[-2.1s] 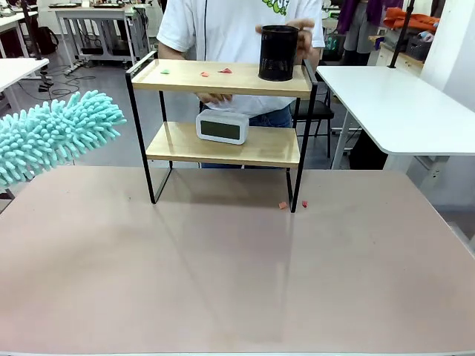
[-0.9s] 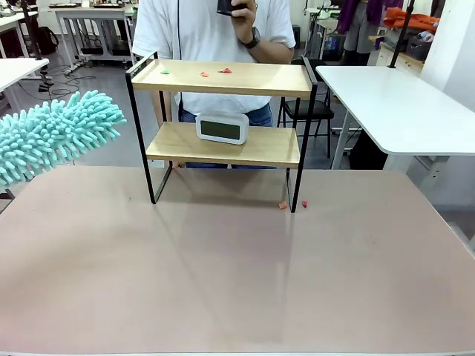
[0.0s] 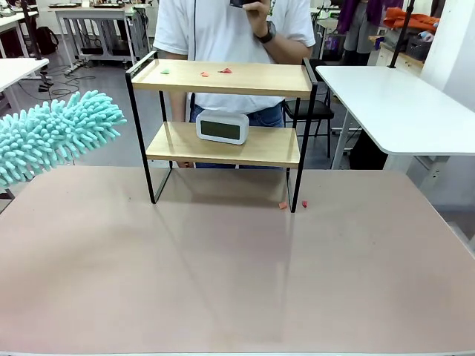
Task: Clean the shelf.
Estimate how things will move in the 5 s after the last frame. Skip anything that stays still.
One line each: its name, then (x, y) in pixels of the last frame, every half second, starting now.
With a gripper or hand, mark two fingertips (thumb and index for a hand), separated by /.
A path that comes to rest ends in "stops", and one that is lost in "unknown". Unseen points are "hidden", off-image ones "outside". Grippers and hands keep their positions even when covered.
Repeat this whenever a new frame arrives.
turquoise microfiber duster: (31, 144) (32, 142) (46, 97) (68, 21) (87, 17) (105, 32) (122, 49) (140, 67) (157, 77) (150, 98) (142, 119)
black mesh pen holder: (246, 0) (256, 0) stops
green paper scrap: (165, 72) (165, 72) (165, 72) (165, 72) (165, 72) (165, 72) (167, 72) (181, 74) (198, 91) (176, 156) (154, 220)
orange paper scrap: (205, 74) (205, 74) (205, 74) (205, 74) (205, 74) (205, 74) (205, 74) (206, 74) (210, 88) (212, 155) (214, 222)
red paper scrap: (226, 71) (226, 71) (226, 71) (226, 71) (226, 71) (226, 71) (226, 71) (226, 71) (232, 86) (265, 159) (298, 231)
hand on the left: (190, 159)/(189, 168) (200, 160)/(200, 168) stops
hand on the right: (232, 0)/(243, 0) (241, 0)/(253, 0) stops
robot's left gripper: outside outside outside (17, 52)/(16, 56) (27, 28)/(27, 29) (72, 50)/(68, 53) (98, 81)/(93, 82) (116, 97)/(111, 98) (131, 109)/(126, 109) (106, 117)/(104, 116) (62, 130)/(65, 128)

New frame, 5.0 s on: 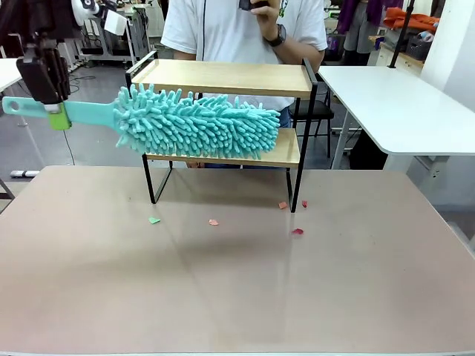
turquoise microfiber duster: (142, 119) (122, 119) (33, 119) (8, 127) (13, 137) (12, 139) (13, 128) (19, 126) (28, 166) (54, 191) (104, 203)
black mesh pen holder: (255, 0) (256, 0) (263, 0) (273, 34) (275, 51) stops
hand on the right: (240, 0)/(251, 1) (240, 0)/(252, 1) (247, 0)/(262, 0) (254, 27)/(290, 23) (256, 40)/(290, 45) (270, 85)/(290, 96) (290, 158)/(293, 168) stops
robot's left gripper: (62, 130)/(65, 128) (32, 130)/(36, 129) outside outside outside outside outside outside outside outside (9, 193)/(18, 195)
robot's right gripper: outside outside outside outside outside outside outside outside outside outside (289, 183)/(279, 172)

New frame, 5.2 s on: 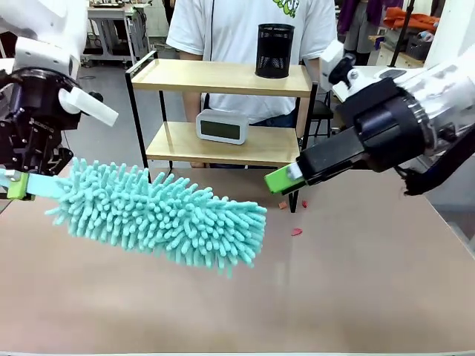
turquoise microfiber duster: (125, 208) (144, 213) (157, 215) (157, 216) (157, 216) (157, 216) (157, 217) (170, 210) (301, 133) (345, 140) (390, 146)
robot's left gripper: (16, 201)/(24, 203) (41, 197)/(48, 199) (51, 191)/(59, 192) (52, 191)/(60, 193) (52, 191)/(59, 192) (52, 191)/(59, 193) (50, 191)/(61, 193) (17, 171)/(58, 179) outside outside/(11, 126) outside
robot's right gripper: (278, 192)/(266, 184) (256, 198)/(243, 187) (223, 217)/(201, 209) (219, 237)/(196, 237) (208, 243)/(202, 243) (207, 243)/(201, 243) (206, 243)/(201, 244) (217, 238)/(213, 238) (354, 168)/(356, 164) outside (469, 157)/(472, 149)

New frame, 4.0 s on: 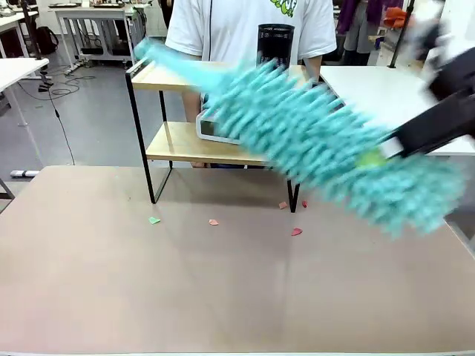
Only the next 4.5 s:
turquoise microfiber duster: (301, 133) (345, 140) (390, 146) (434, 152) (434, 150) (434, 147) (434, 145) (377, 98) (319, 52) (261, 6)
hand on the left: (209, 160)/(208, 168) (209, 160)/(208, 168) (210, 160)/(209, 168) (210, 160)/(209, 168) (210, 160)/(209, 168) (210, 160)/(209, 168) (210, 160)/(209, 168) (203, 160)/(202, 168) (197, 160)/(195, 168) (190, 159)/(189, 168)
hand on the right: outside outside outside (381, 139)/(368, 154) (384, 127)/(371, 140) (387, 114)/(374, 126) (390, 102)/(377, 112) outside outside outside
robot's left gripper: outside outside/(11, 126) outside stops
robot's right gripper: (354, 168)/(356, 164) outside (469, 157)/(472, 149) (454, 168)/(457, 160) (457, 166)/(460, 158) (457, 166)/(460, 158) (456, 172)/(463, 152) (465, 182)/outside stops

